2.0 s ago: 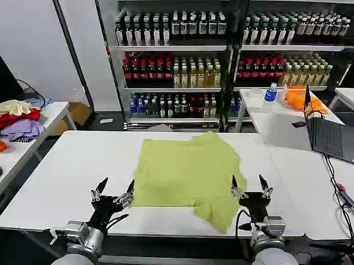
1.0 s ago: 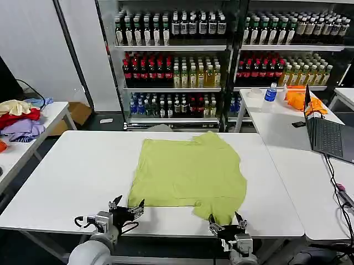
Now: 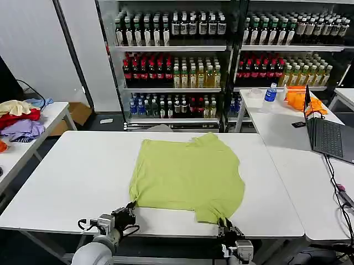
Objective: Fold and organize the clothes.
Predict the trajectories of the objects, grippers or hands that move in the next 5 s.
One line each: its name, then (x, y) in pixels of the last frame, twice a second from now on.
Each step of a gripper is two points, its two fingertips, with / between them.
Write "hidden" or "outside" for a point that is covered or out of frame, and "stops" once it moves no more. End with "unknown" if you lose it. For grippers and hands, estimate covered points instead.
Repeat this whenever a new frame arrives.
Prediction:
robot's left gripper: (135, 203)/(135, 203) (133, 201)/(134, 201) (128, 188)/(129, 188) (129, 182)/(130, 183) (131, 183)/(132, 183) (126, 182)/(144, 187) (123, 181)/(141, 185) (124, 186)/(142, 190) (133, 191)/(133, 191) (135, 193)/(136, 193) (135, 194)/(136, 194)
robot's right gripper: (224, 219)/(224, 219) (234, 211)/(234, 211) (246, 190)/(246, 190) (243, 176)/(243, 176) (236, 171)/(236, 171) (224, 179)/(242, 174) (225, 179)/(244, 175) (232, 187)/(250, 184) (235, 193)/(235, 193) (234, 196)/(234, 196) (236, 198)/(236, 198)

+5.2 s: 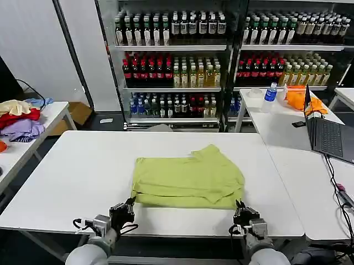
lime green t-shirt: (189, 182) (191, 192) (190, 193) (190, 193) (190, 194) (190, 194) (189, 194) (189, 194) (188, 193) (188, 195) (190, 199)
robot's left gripper: (135, 195)/(136, 196) (125, 208)/(145, 212) (116, 203)/(137, 207) (117, 190)/(136, 193) (126, 174)/(143, 176) (130, 167)/(140, 168) (138, 169)/(138, 169) (141, 170)/(142, 170) (139, 166)/(139, 166) (135, 169)/(135, 169) (138, 179)/(139, 179)
robot's right gripper: (239, 202)/(239, 202) (235, 213)/(255, 209) (241, 199)/(262, 195) (228, 175)/(247, 172) (217, 159)/(233, 157) (210, 155)/(225, 153) (213, 157)/(213, 157) (213, 158)/(213, 158) (219, 152)/(219, 152) (229, 157)/(229, 157) (240, 168)/(240, 168)

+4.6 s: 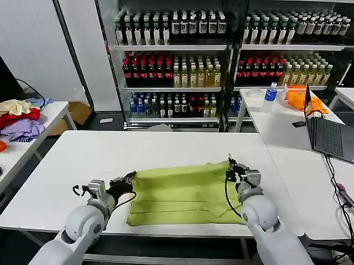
lime green t-shirt: (189, 195) (190, 200) (191, 203) (191, 205) (191, 205) (192, 205) (183, 203) (156, 197) (129, 192) (141, 192) (152, 193)
robot's left gripper: (134, 170)/(135, 171) (138, 181)/(138, 181) (136, 191)/(136, 191) (126, 190)/(144, 193) (126, 195)/(144, 196) (141, 201)/(142, 201) (142, 200)/(143, 200) (102, 182)/(102, 182) (80, 170)/(80, 170) (118, 167)/(118, 167) (149, 177)/(150, 177)
robot's right gripper: (230, 159)/(230, 159) (242, 170)/(242, 170) (242, 183)/(242, 183) (230, 188)/(249, 187) (235, 190)/(255, 189) (240, 192)/(261, 192) (248, 189)/(270, 189) (249, 182)/(270, 182) (243, 177)/(264, 176) (242, 175)/(263, 173) (239, 173)/(259, 171)

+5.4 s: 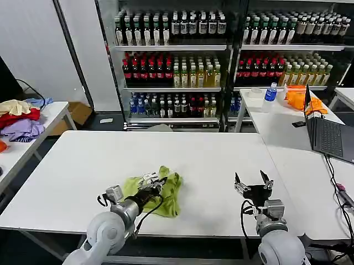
lime green t-shirt: (152, 194) (151, 195) (151, 195) (153, 196) (157, 196) (155, 195) (130, 187) (70, 170) (96, 184) (120, 184) (144, 184)
robot's left gripper: (154, 180)/(169, 176) (155, 178)/(170, 175) (124, 181)/(140, 178) (125, 187)/(139, 183) (138, 188)/(138, 188) (139, 186)/(139, 186) (125, 178)/(125, 178) (57, 148)/(58, 148) (97, 175)/(98, 175) (137, 176)/(137, 176) (164, 171)/(180, 178)
robot's right gripper: (237, 173)/(258, 171) (236, 172)/(257, 169) (234, 172)/(255, 169) (235, 173)/(256, 170) (237, 175)/(259, 172) (238, 176)/(259, 173) (239, 173)/(261, 170) (241, 169)/(263, 167) (244, 171)/(267, 169) (247, 175)/(269, 173) (246, 174)/(268, 172)

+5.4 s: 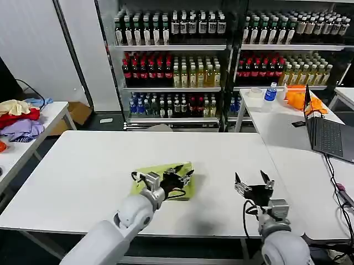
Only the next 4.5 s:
lime green t-shirt: (164, 183) (163, 184) (164, 183) (169, 177) (174, 173) (180, 171) stops
robot's left gripper: (182, 167)/(198, 174) (151, 159)/(168, 162) (121, 163)/(139, 163) (115, 167)/(133, 166) (115, 169)/(133, 169) (119, 168)/(137, 168) (121, 169)/(139, 169) (120, 168)/(139, 169) (113, 164)/(133, 166) (105, 164)/(126, 166)
robot's right gripper: (240, 173)/(261, 171) (206, 165)/(224, 163) (177, 168)/(178, 168) (178, 168)/(178, 168) (188, 166)/(204, 166) (196, 155)/(212, 153) (206, 150)/(222, 147) (217, 159)/(236, 156) (233, 165)/(255, 163) (238, 166)/(261, 164)

